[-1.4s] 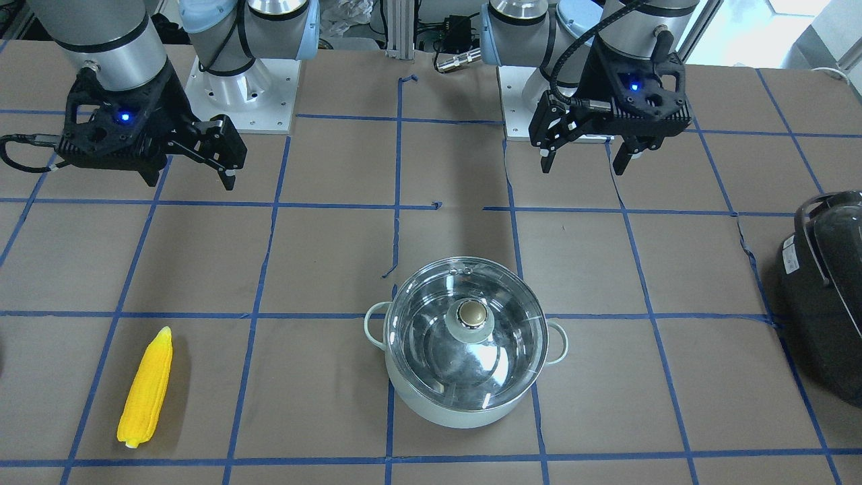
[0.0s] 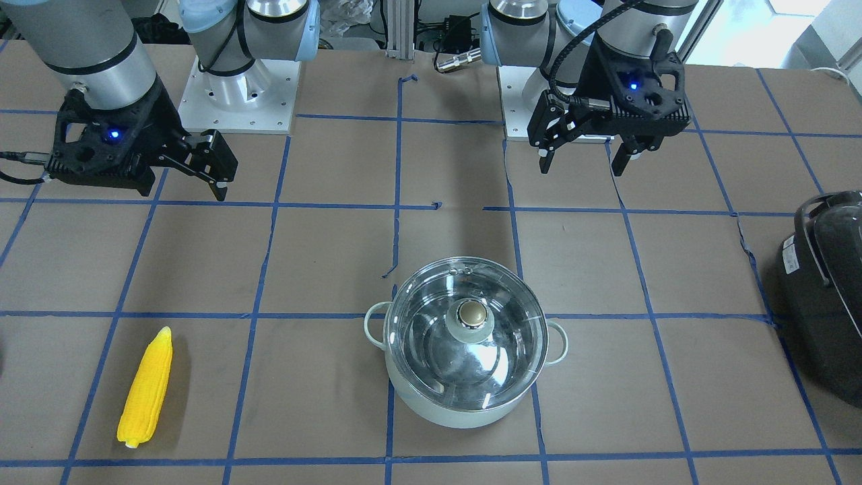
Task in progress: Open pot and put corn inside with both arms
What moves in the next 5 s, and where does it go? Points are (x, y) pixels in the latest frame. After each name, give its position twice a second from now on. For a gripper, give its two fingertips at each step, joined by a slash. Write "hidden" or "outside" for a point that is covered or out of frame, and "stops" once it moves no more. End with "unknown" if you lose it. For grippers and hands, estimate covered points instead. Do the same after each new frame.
yellow corn cob: (147, 387) (147, 387) (147, 387) (147, 387) (147, 387) (147, 387) (133, 373) (118, 358) (119, 321) (129, 274) (156, 267)
robot's left gripper: (611, 173)/(546, 170) (612, 173)/(546, 170) (614, 171)/(547, 168) (614, 170)/(548, 167) (614, 169)/(548, 166) (614, 166)/(548, 163) (616, 180)/(552, 181) (569, 265)/(507, 270) (503, 315)/(441, 317) (497, 321)/(436, 321) (487, 322)/(453, 322)
robot's right gripper: (221, 196)/(152, 191) (173, 223)/(108, 211) (157, 295)/(95, 285) (163, 354)/(102, 350) (164, 385)/(107, 380) (173, 396)/(119, 392) (159, 402)/(130, 400) (141, 393)/(114, 391) (145, 336)/(118, 335) (149, 301)/(145, 301) (181, 293)/(177, 294)

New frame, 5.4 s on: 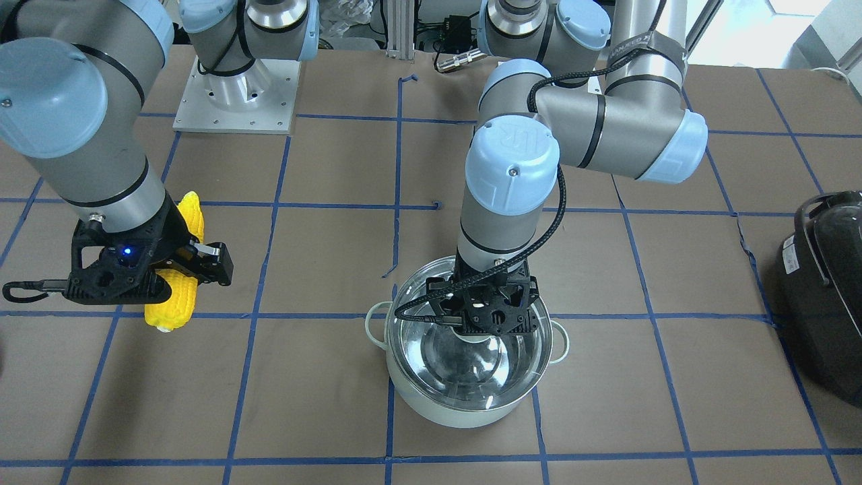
yellow corn cob: (176, 263) (207, 264) (237, 265) (311, 279) (391, 296) (444, 312) (457, 325) (464, 336) (470, 346) stops
glass pot lid with knob: (469, 331) (553, 345) (638, 359) (669, 351) (671, 336) (655, 324) stops
robot's left gripper: (489, 321)/(457, 322) (561, 337)/(528, 340) (662, 356)/(628, 354) (706, 351)/(675, 346) (689, 333)/(662, 328) (671, 321)/(646, 317) (668, 319)/(642, 315) (692, 319)/(643, 310) (686, 298)/(630, 285) (621, 238)/(558, 231) (611, 169)/(544, 169)
robot's right gripper: (195, 291)/(191, 291) (198, 290)/(195, 290) (241, 292)/(237, 292) (315, 305)/(311, 304) (397, 325)/(394, 325) (442, 344)/(439, 344) (457, 349)/(443, 349) (478, 344)/(423, 345) (460, 334)/(398, 337) (342, 306)/(271, 310) (234, 242)/(158, 246)

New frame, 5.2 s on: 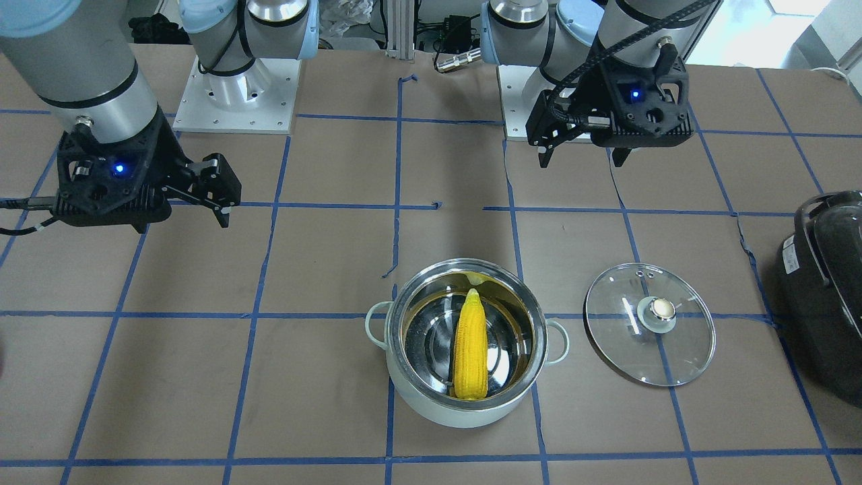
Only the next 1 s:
robot's right gripper: (223, 217)/(149, 222) (224, 197)/(152, 201) (224, 197)/(151, 201)

